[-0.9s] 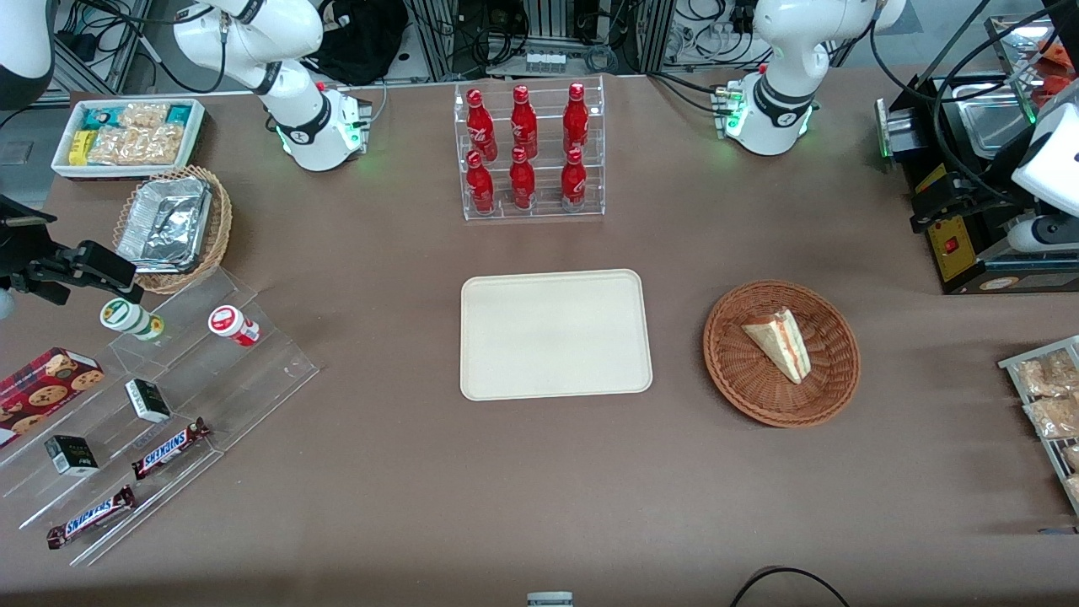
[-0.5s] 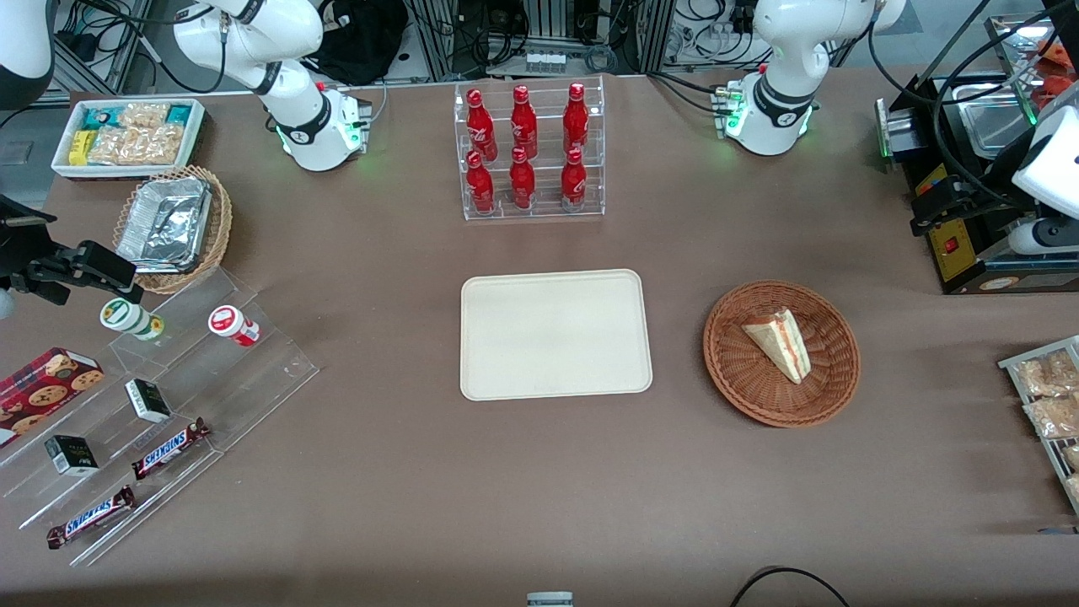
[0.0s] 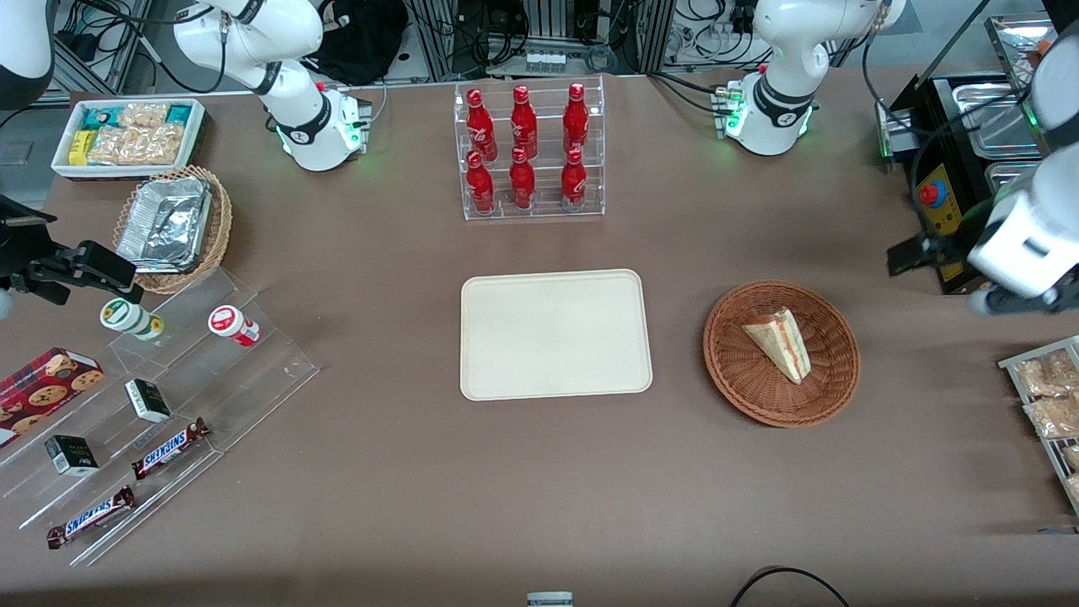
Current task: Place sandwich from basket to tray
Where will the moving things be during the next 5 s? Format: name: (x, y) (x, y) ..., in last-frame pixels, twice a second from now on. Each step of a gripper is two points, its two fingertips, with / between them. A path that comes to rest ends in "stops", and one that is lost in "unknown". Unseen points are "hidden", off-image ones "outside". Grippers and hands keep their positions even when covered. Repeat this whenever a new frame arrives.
triangular sandwich: (779, 344) (779, 344) (779, 344) (779, 344) (779, 344) (778, 344) (753, 345) (703, 339) (612, 321) (591, 323) (571, 326)
gripper: (892, 270)/(959, 264) (841, 318)/(894, 300) (799, 334)/(841, 309) (776, 338)/(813, 314) (766, 340)/(802, 317) (772, 339)/(788, 329) (785, 343)/(794, 338) (700, 319)/(708, 317) (594, 294)/(602, 294) (558, 307)/(565, 308) (554, 312)/(563, 312)

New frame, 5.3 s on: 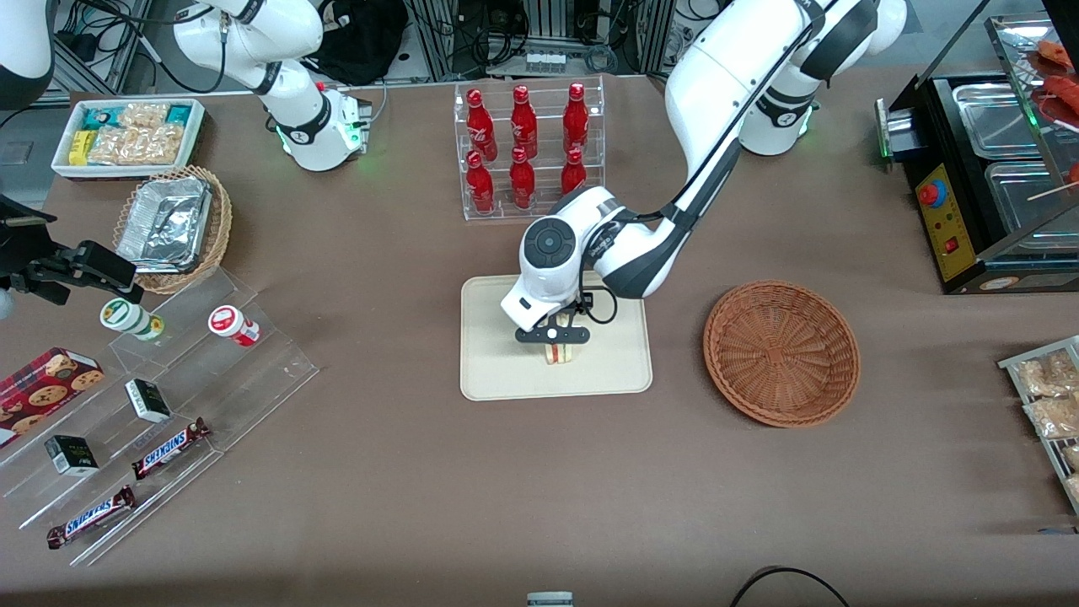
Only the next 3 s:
gripper: (540, 316)/(568, 315) (565, 304)/(616, 293) (689, 300)/(745, 275) (812, 253)/(878, 233) (879, 214)/(949, 207) (893, 209)/(966, 204) (901, 234)/(975, 229)

